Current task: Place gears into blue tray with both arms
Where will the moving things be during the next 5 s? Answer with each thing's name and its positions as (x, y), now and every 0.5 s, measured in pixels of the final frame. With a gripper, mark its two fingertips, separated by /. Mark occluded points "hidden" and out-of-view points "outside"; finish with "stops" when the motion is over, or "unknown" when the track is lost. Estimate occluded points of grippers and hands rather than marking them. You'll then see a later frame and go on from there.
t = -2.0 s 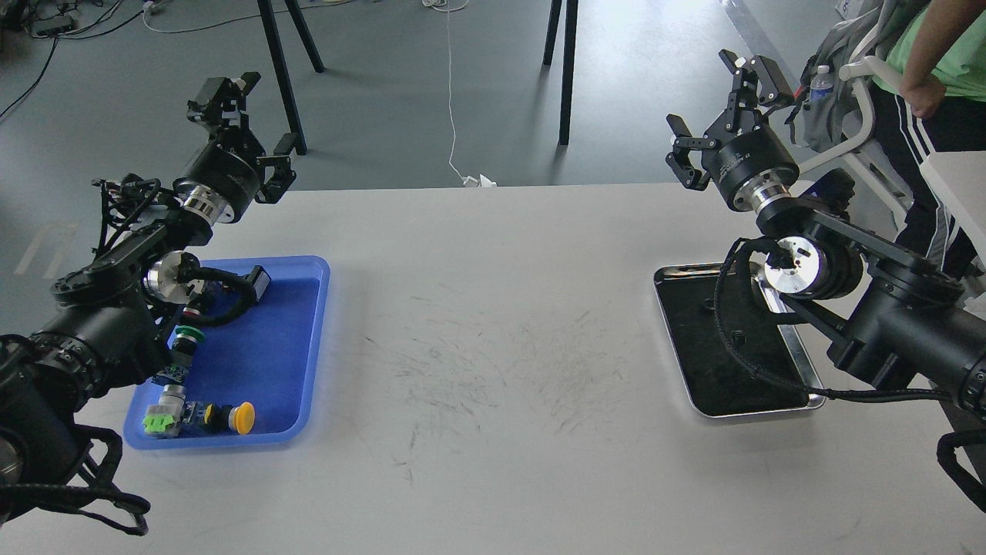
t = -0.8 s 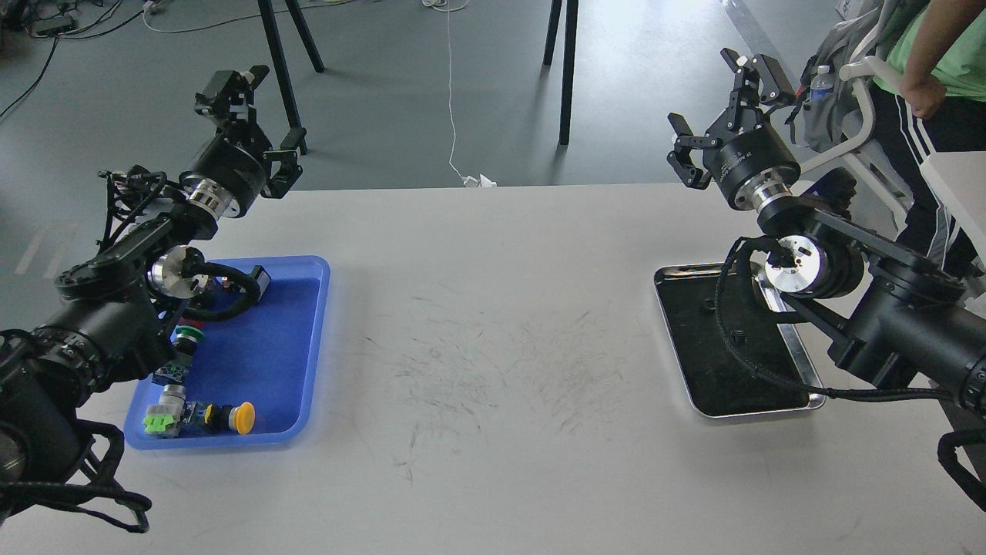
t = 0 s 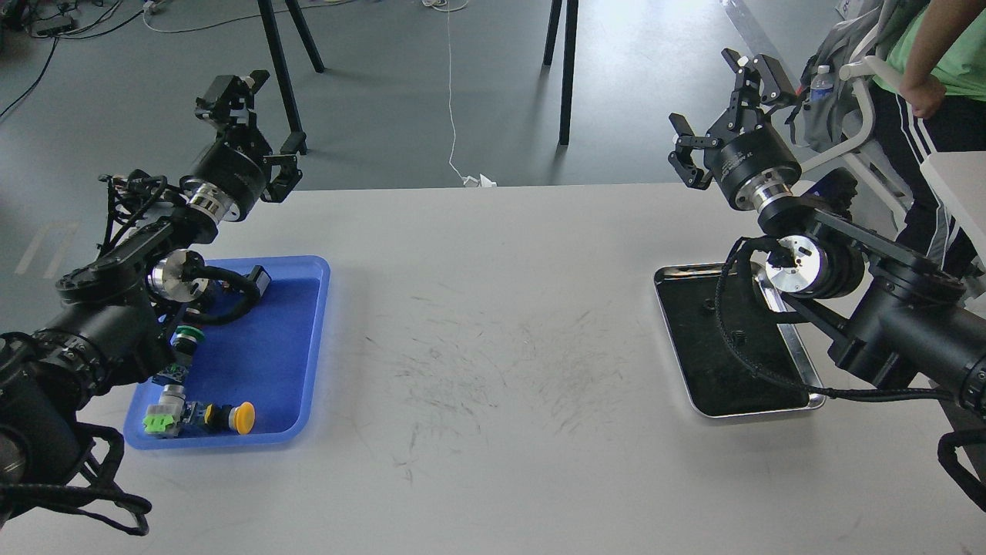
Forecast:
robot's right gripper: (729, 56)/(679, 114) (747, 57)/(694, 113) (751, 59)/(696, 114) (754, 63)/(697, 117) (754, 64)/(697, 118) (748, 68)/(693, 122) (744, 69)/(690, 124) (748, 76)/(713, 143) (777, 52)/(761, 124) (742, 140)/(772, 178) (757, 250)/(807, 246)

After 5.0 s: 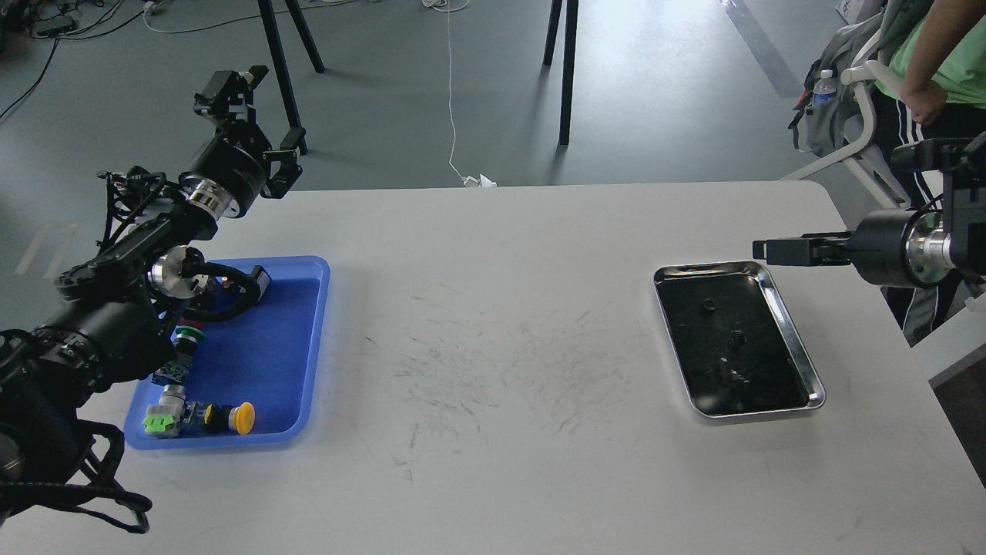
small black gear: (736, 336) (736, 336) (736, 336) (736, 336) (735, 333) (732, 327) (674, 277) (540, 208) (462, 237) (443, 282) (448, 323)
robot's left gripper: (261, 72)/(299, 128) (260, 72)/(298, 128) (257, 72)/(296, 128) (259, 74)/(297, 129) (259, 75)/(296, 131) (259, 75)/(297, 131) (251, 74)/(290, 130) (221, 74)/(260, 130) (205, 71)/(245, 128) (188, 66)/(229, 123) (172, 60)/(215, 119)
robot's right gripper: (756, 246)/(806, 243) (747, 311)/(793, 292) (729, 340)/(769, 319) (730, 345)/(756, 331) (730, 348)/(742, 340) (740, 345)/(741, 344) (691, 293)/(691, 293) (539, 209)/(540, 209) (451, 242)/(451, 243) (439, 318)/(440, 319) (440, 334)/(454, 338)

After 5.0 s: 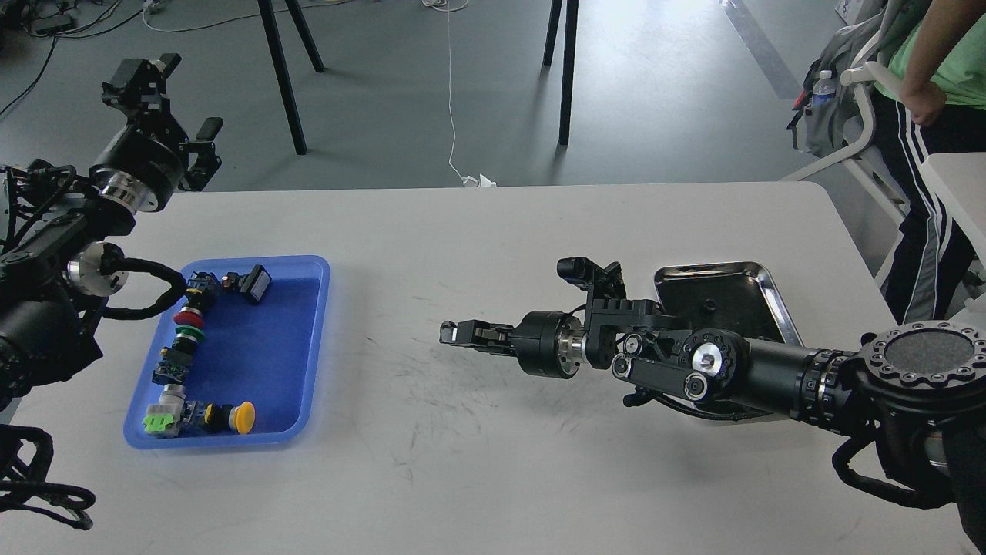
robot's left gripper: (172, 60)/(215, 119) (171, 61)/(214, 119) (123, 70)/(178, 124) (198, 80)/(237, 136) (154, 58)/(208, 113) (221, 65)/(270, 119) (371, 84)/(366, 138) (382, 105)/(356, 144) (450, 156)/(404, 152) (503, 243)/(464, 205) (512, 298)/(480, 254)
robot's right gripper: (439, 335)/(456, 339) (439, 335)/(461, 341) (421, 263)/(449, 280) (458, 87)/(472, 131) (544, 10)/(546, 63) outside/(564, 46) outside/(650, 11) outside/(684, 8) outside/(720, 7) outside/(745, 33) outside/(760, 55)

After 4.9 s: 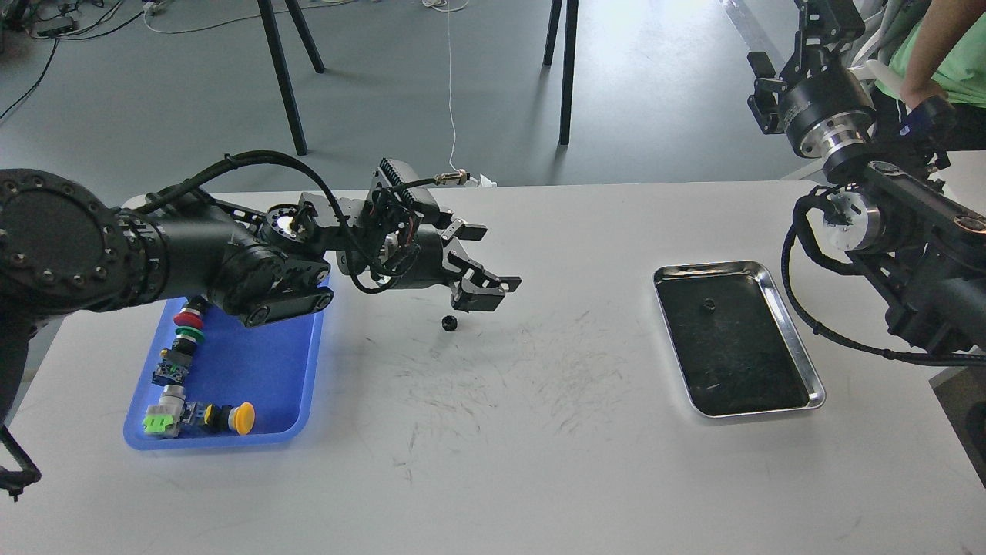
robot's left gripper: (516, 288)/(484, 243) (482, 305)/(453, 261) (472, 318)/(442, 275) (464, 333)/(434, 291) (465, 332)/(437, 293) (467, 333)/(442, 298) (467, 337)/(441, 303) (470, 334)/(444, 302) (467, 335)/(445, 308) (465, 337)/(441, 311) (460, 307)/(424, 278)
robot's right gripper: outside/(760, 53) outside/(760, 62) (809, 30)/(770, 89) (813, 58)/(774, 115) (809, 61)/(770, 117) (805, 62)/(767, 118) (803, 65)/(766, 121) (802, 67)/(765, 123) (801, 69)/(765, 125) stops

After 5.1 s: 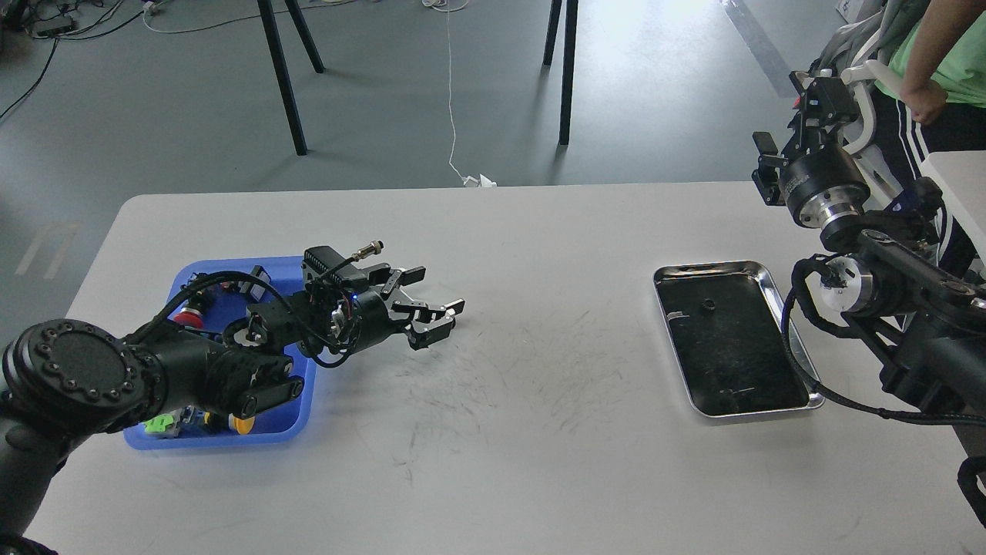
small black gear: (450, 322) (450, 322) (448, 321) (448, 321) (448, 320) (447, 319) (448, 301) (352, 255) (253, 292) (256, 332) (256, 347)
robot's left gripper: (460, 302)/(424, 274) (449, 309)/(414, 281) (466, 339)/(433, 307) (470, 330)/(444, 304) (457, 328)/(438, 310) (453, 326)/(442, 315) (453, 304)/(444, 296) (360, 256)/(349, 248) (256, 293)/(243, 286) (258, 331)/(242, 322) (260, 290)/(227, 276)

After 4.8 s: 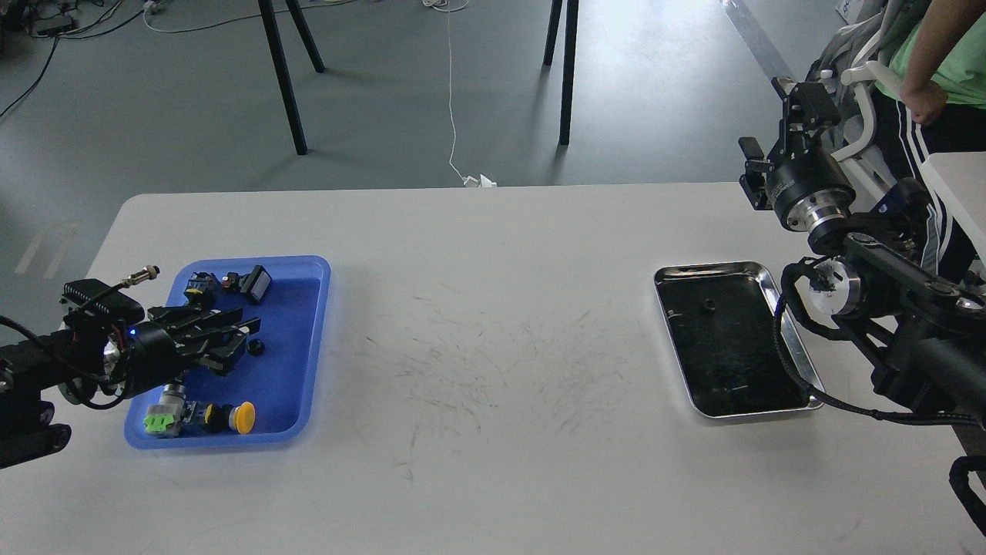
robot's left gripper: (263, 327)/(235, 312) (227, 173)/(186, 183) (143, 52)/(120, 98) (190, 62)/(177, 112) (301, 100)/(294, 149) (358, 93)/(350, 144) (377, 94)/(373, 145) (358, 93)/(360, 147) (347, 94)/(351, 147) (345, 100)/(349, 154) (340, 100)/(346, 153)
robot's right gripper: (780, 81)/(748, 136) (733, 76)/(710, 134) (688, 116)/(691, 173) (696, 131)/(713, 177) (697, 194)/(735, 211) (731, 263)/(776, 249) (793, 272)/(842, 257) (758, 294)/(804, 278) (711, 307)/(754, 289) (705, 311)/(745, 294) (702, 317)/(737, 301)

